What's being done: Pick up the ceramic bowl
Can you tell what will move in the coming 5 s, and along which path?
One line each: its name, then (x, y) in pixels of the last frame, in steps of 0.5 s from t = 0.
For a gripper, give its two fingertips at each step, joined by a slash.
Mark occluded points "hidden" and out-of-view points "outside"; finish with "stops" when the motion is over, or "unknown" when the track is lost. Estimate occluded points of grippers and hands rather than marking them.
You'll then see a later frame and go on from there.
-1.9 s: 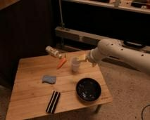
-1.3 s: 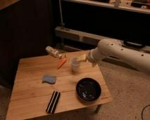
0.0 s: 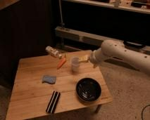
robot's right gripper: (77, 60)/(90, 64) (85, 65)/(96, 70) (88, 70)/(97, 75) (89, 73)/(99, 78) (89, 74)/(99, 80) (88, 76)/(98, 82) (87, 77)/(97, 83) (86, 79)/(95, 84) (89, 76)/(98, 81) (92, 73)/(101, 79) (92, 75)/(101, 81)

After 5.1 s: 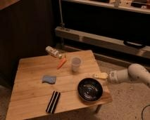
robot's right gripper: (92, 75)/(101, 81) (90, 78)/(99, 84) (90, 78)/(99, 84) (90, 78)/(99, 85) (95, 76)/(104, 83) (96, 76)/(106, 83) (97, 78)/(106, 86) (95, 80)/(104, 87) (93, 81)/(102, 88) (93, 81)/(101, 88) (92, 80)/(100, 88)

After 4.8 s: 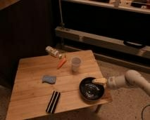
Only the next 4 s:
black ceramic bowl: (92, 89) (91, 89) (91, 89) (90, 89) (88, 87) (86, 85) (87, 83) (89, 80) (93, 74)
robot's right gripper: (92, 80)/(100, 88) (91, 80)/(99, 88) (90, 81)/(98, 88) (89, 81)/(98, 88) (91, 84)/(94, 87) (93, 86)/(93, 86) (94, 85)/(95, 85) (97, 82)/(98, 83) (102, 76)/(102, 76)

